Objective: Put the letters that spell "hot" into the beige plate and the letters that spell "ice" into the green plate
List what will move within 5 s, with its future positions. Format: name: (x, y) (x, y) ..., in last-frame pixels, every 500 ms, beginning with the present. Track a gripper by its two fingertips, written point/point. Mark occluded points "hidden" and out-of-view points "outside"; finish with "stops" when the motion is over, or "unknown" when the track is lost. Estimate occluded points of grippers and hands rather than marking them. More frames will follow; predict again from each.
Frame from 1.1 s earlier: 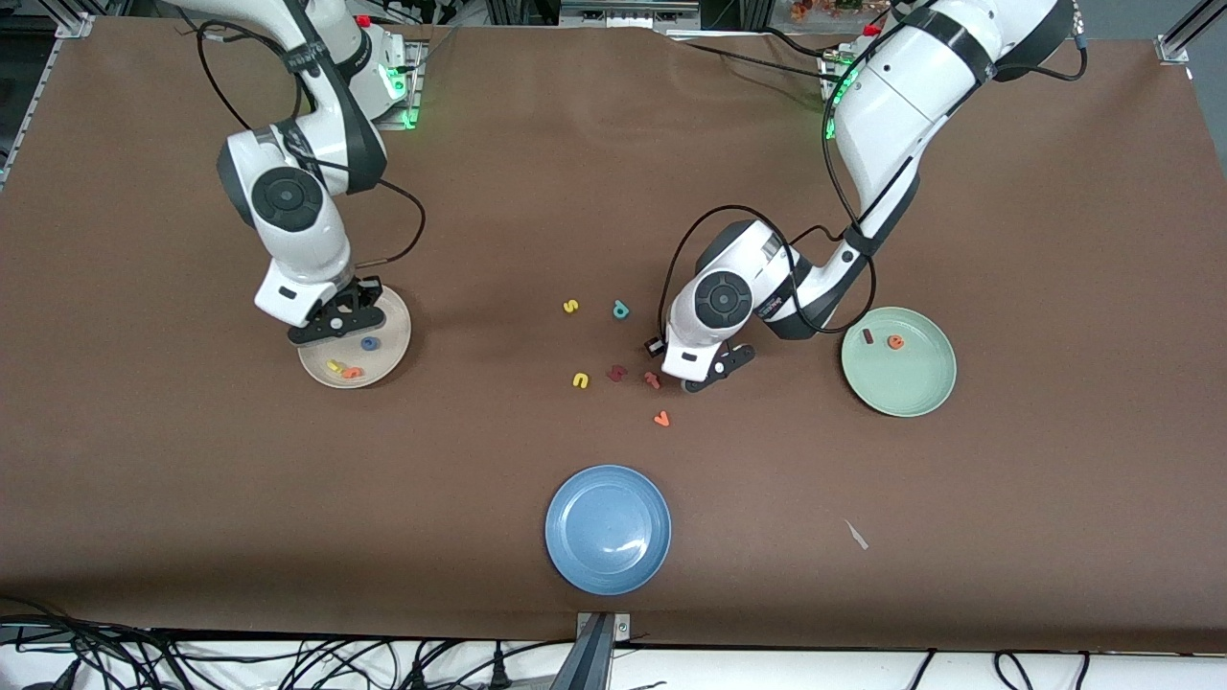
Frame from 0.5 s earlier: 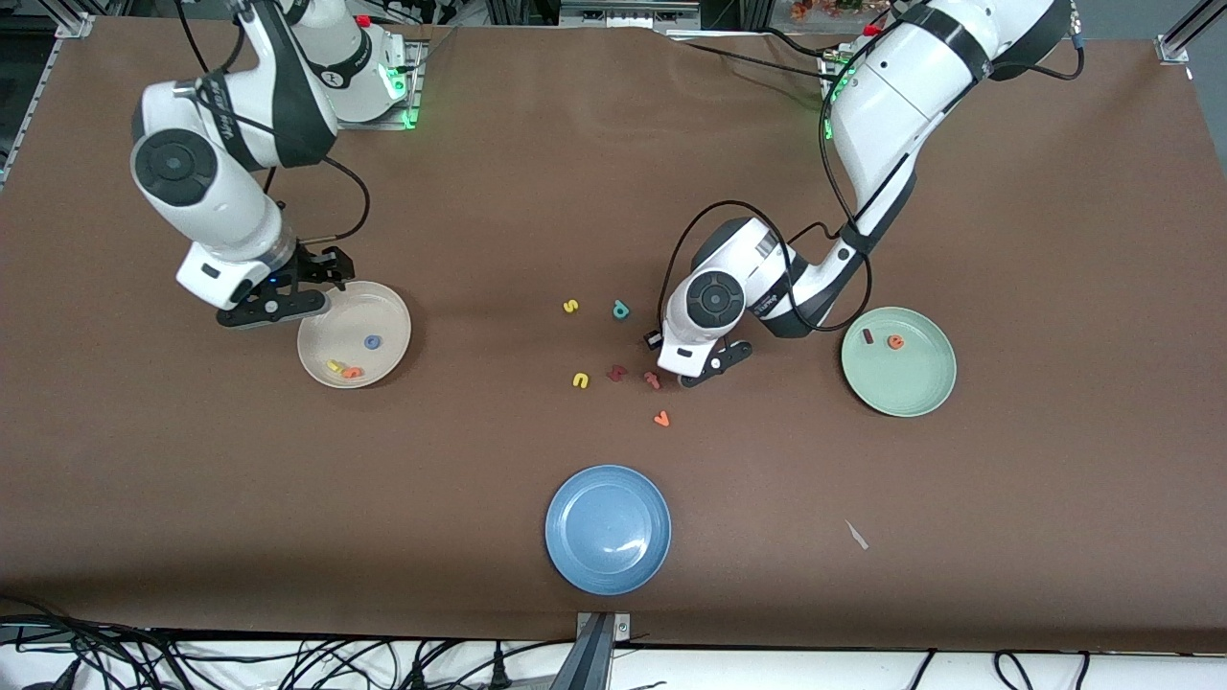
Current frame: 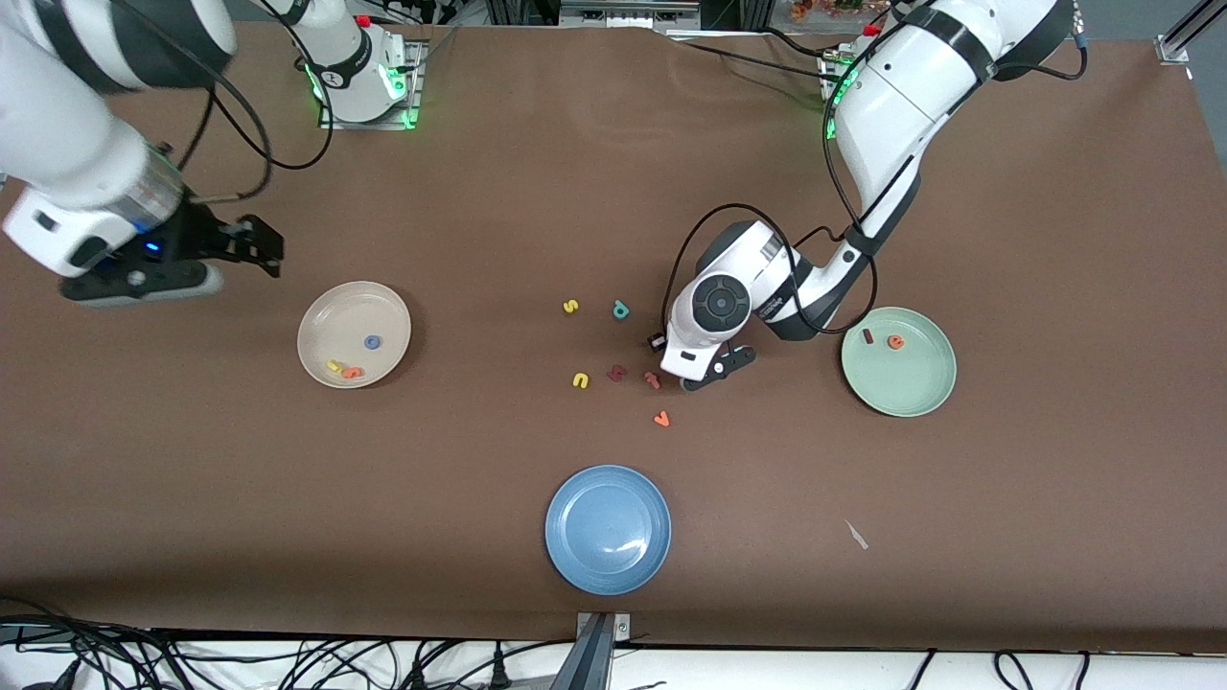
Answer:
robot's left gripper: (670, 336)/(688, 328) (700, 365)/(717, 355) (712, 363)/(731, 354) (798, 364)/(820, 356) (894, 367)/(912, 363) (906, 361)/(909, 361) (903, 370)/(920, 367) (891, 377)/(939, 368) (906, 373)/(917, 371) (909, 373)/(909, 373) (891, 379)/(922, 372)
robot's right gripper: (202, 281)/(275, 272) (137, 237)/(219, 231) (149, 225)/(225, 219) (131, 216)/(206, 213) (119, 220)/(195, 218) (121, 228)/(196, 227) (121, 236)/(196, 235) (119, 241)/(195, 240) (130, 243)/(207, 240) stops

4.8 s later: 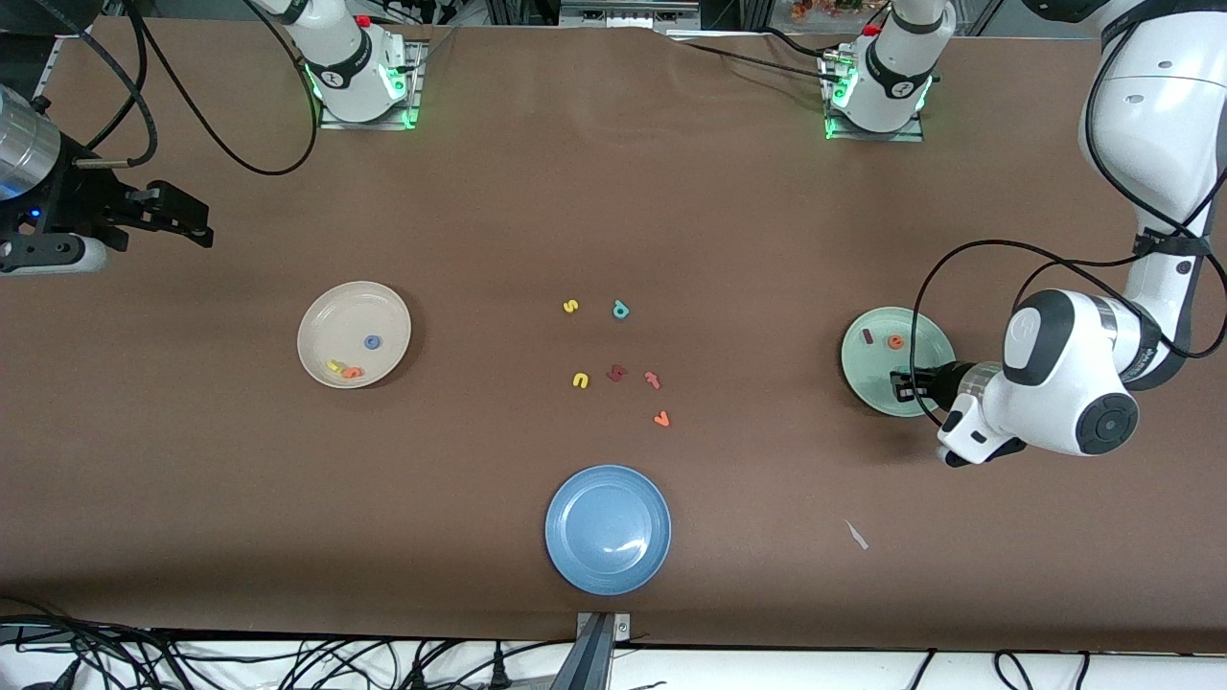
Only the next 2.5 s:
robot's left gripper: (895, 374)/(912, 370) (906, 391)/(956, 381) (967, 366)/(1032, 364) (985, 347)/(1057, 349) (1001, 328)/(1077, 332) (1002, 317)/(1080, 323)

